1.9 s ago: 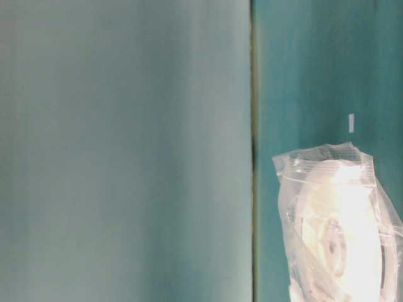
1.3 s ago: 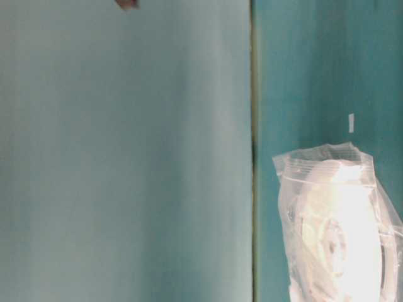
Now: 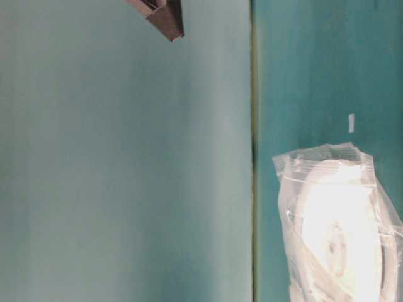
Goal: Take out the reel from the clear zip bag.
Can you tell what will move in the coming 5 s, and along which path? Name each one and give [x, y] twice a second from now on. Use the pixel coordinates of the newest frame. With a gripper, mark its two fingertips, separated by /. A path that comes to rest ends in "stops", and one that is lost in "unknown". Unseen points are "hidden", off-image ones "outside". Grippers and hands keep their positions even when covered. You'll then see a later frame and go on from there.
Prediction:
black robot gripper: outside outside outside outside outside outside outside outside [310, 160]/[324, 129] [313, 171]/[331, 144] [319, 180]/[339, 157]

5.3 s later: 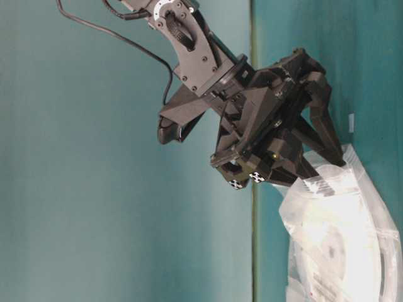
white plastic reel: [343, 250] [344, 245] [345, 227] [347, 173] [348, 131] [347, 95] [346, 66] [345, 51] [346, 47] stops
clear zip bag: [341, 234] [343, 234] [343, 231] [347, 229] stops
black robot gripper: [323, 186]/[343, 164] [333, 170]/[345, 162] [338, 151]/[343, 140] [334, 97]/[337, 85] [338, 56]/[341, 44] [338, 34]/[340, 23] outside outside outside outside outside

